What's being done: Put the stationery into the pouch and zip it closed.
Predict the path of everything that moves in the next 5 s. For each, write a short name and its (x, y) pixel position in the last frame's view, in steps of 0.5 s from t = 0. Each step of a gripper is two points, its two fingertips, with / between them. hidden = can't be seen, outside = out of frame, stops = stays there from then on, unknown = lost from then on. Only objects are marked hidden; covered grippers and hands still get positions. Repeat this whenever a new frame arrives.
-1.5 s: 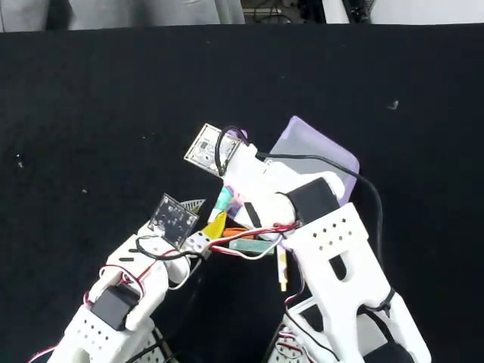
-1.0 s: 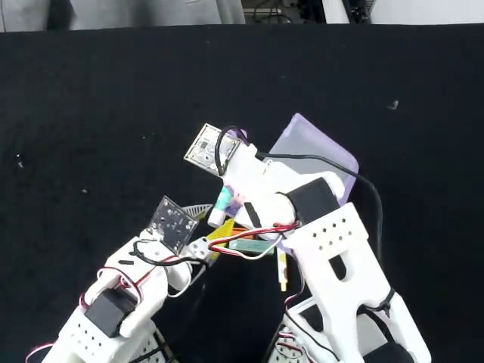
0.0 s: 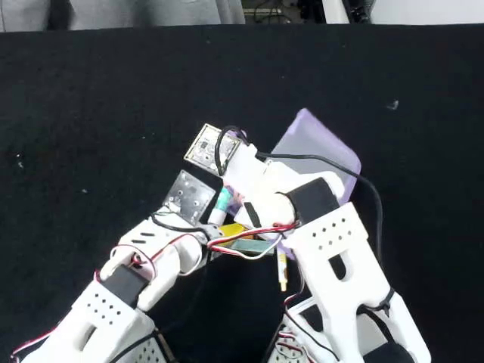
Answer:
purple mesh zipper pouch: (295, 181) (298, 180) (302, 178) (304, 178) (306, 175) (313, 172) (317, 172) (319, 172) (318, 172) (318, 172) (321, 168)
left gripper: (219, 195)/(255, 226) (217, 192)/(253, 221) (215, 189)/(251, 215) (216, 185)/(251, 209) (228, 185)/(241, 196) (221, 178)/(228, 182) (225, 182)/(249, 197) (227, 183)/(262, 206) (225, 181)/(261, 206) (234, 188)/(268, 215) (237, 188)/(271, 214)
right gripper: (239, 194)/(241, 186) (244, 193)/(247, 185) (249, 192)/(252, 185) (253, 192)/(256, 185) (253, 192)/(256, 185) (278, 185)/(283, 178) stops

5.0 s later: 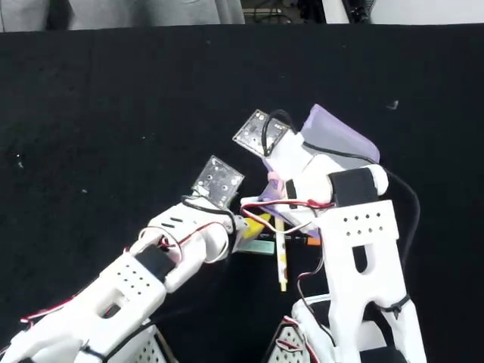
purple mesh zipper pouch: (321, 168) (323, 165) (325, 162) (325, 161) (325, 161) (319, 157) (293, 144) (285, 140) (277, 136) (270, 132) (267, 131)
left gripper: (237, 188)/(271, 214) (241, 182)/(275, 205) (246, 176)/(278, 197) (245, 175)/(278, 195) (251, 170)/(275, 185) (255, 167)/(265, 175) (230, 151)/(236, 156) (221, 145)/(228, 150) (216, 144)/(222, 148) (216, 139)/(225, 143) (216, 139)/(225, 143)
right gripper: (278, 181)/(284, 175) (278, 181)/(284, 175) (278, 181)/(284, 175) (278, 181)/(284, 175) (278, 181)/(284, 175) (293, 173)/(299, 168) (322, 166)/(329, 161) (335, 163)/(342, 158) (328, 157)/(335, 153) (291, 164)/(298, 159) (290, 165)/(299, 158)

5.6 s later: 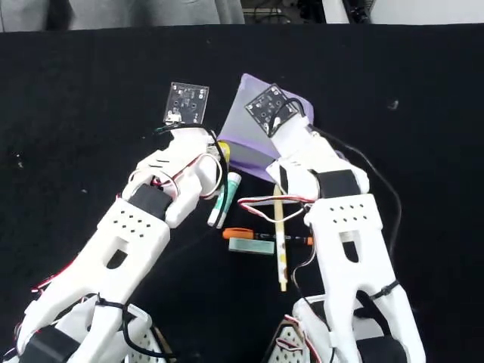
purple mesh zipper pouch: (264, 130) (268, 132) (275, 134) (286, 144) (265, 131) (245, 119) (225, 107) (184, 98) (143, 90) (137, 88) (154, 89)
yellow patterned pen: (280, 238) (280, 238) (280, 238) (280, 238) (280, 238) (280, 238) (280, 238) (280, 238) (280, 238) (283, 226) (288, 205)
left gripper: (216, 138)/(224, 142) (216, 135)/(238, 143) (222, 130)/(253, 142) (233, 144)/(250, 157) (215, 128)/(229, 138) (198, 112)/(207, 119) (180, 97)/(185, 101) (138, 92)/(143, 96) (96, 87)/(100, 91) (89, 85)/(93, 90) (105, 85)/(110, 90)
right gripper: (290, 166)/(301, 158) (291, 168)/(302, 160) (292, 170)/(303, 162) (286, 175)/(306, 164) (281, 173)/(309, 158) (276, 170)/(313, 152) (271, 168)/(316, 145) (270, 183)/(306, 167) (269, 198)/(295, 188) (272, 191)/(293, 185) (279, 170)/(296, 166)

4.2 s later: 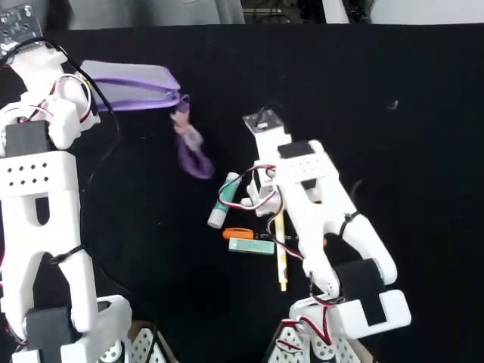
purple mesh zipper pouch: (127, 87) (144, 88) (161, 89) (178, 91) (206, 120) (207, 121) (208, 121) (212, 123) (216, 125) (202, 121) (166, 111)
yellow patterned pen: (280, 238) (285, 217) (290, 196) (295, 175) (286, 129) (267, 128) (247, 127) (234, 127) (221, 127) hidden hidden
left gripper: (79, 85)/(83, 89) (95, 85)/(100, 90) (112, 85)/(117, 90) (129, 85)/(134, 91) (159, 116)/(163, 121) (159, 116)/(164, 122) (160, 117)/(165, 122) (164, 118)/(169, 123) (169, 119)/(174, 124) (155, 116)/(160, 121) (120, 109)/(124, 114)
right gripper: (268, 204)/(291, 197) (275, 183)/(294, 177) (282, 162)/(297, 158) (288, 141)/(299, 138) (275, 119)/(291, 113) (263, 121)/(279, 114) (250, 124)/(267, 114) (235, 128)/(256, 113) (219, 132)/(245, 112) (223, 132)/(281, 108) (244, 136)/(341, 109)

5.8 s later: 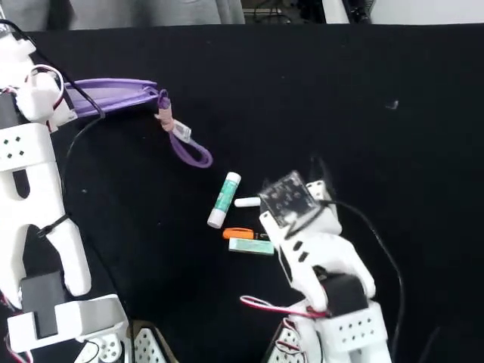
purple mesh zipper pouch: (108, 97) (108, 97) (111, 96) (113, 96) (124, 99) (150, 106) (191, 118) (201, 119) (210, 123) (220, 127) (227, 130)
cream pen with white cap: (284, 199) (284, 199) (284, 199) (285, 199) (287, 200) hidden (296, 119) (266, 138) (258, 132) (249, 126) (241, 124)
left gripper: (63, 98)/(67, 104) (63, 98)/(67, 104) (66, 97)/(70, 103) (67, 97)/(72, 102) (77, 99)/(82, 104) (103, 103)/(107, 108) (144, 114)/(148, 119) (154, 116)/(159, 121) (165, 119)/(169, 124) (175, 122)/(180, 127) (184, 124)/(188, 129)
right gripper: (265, 180)/(315, 155) (259, 200)/(284, 180) (261, 205)/(277, 186) (263, 204)/(271, 189) (270, 172)/(278, 162) (287, 107)/(300, 100) (281, 105)/(303, 98) (262, 132)/(279, 123) (255, 125)/(274, 119) (247, 119)/(269, 115) (240, 113)/(270, 108)

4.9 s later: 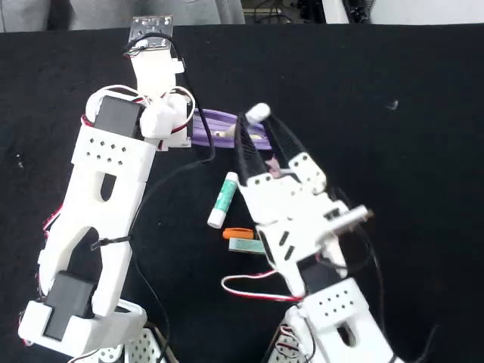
purple mesh zipper pouch: (227, 130) (229, 131) (223, 129) (168, 112) (125, 104) (107, 101) (107, 101) (107, 101) (113, 101) (173, 112) (193, 117)
cream pen with white cap: (243, 121) (234, 135) (228, 133) hidden hidden hidden hidden hidden hidden hidden hidden
orange and black marker: (275, 237) (275, 237) (275, 237) (275, 237) (275, 237) (275, 237) (275, 237) (275, 228) (278, 206) (291, 136) (322, 62)
left gripper: (184, 124)/(188, 129) (184, 124)/(188, 129) (175, 121)/(180, 126) (123, 110)/(127, 115) (80, 102)/(85, 108) (62, 101)/(67, 106) (62, 101)/(67, 106) (62, 101)/(67, 106) (68, 100)/(73, 105) (125, 107)/(129, 112) (145, 111)/(150, 116)
right gripper: (241, 113)/(265, 112) (235, 110)/(288, 93) (219, 112)/(270, 87) (267, 126)/(329, 94) (268, 198)/(306, 150) (280, 240)/(296, 209) (291, 247)/(299, 222) (289, 231)/(291, 222) (287, 214)/(290, 206) (297, 150)/(306, 141) (309, 89)/(323, 87)

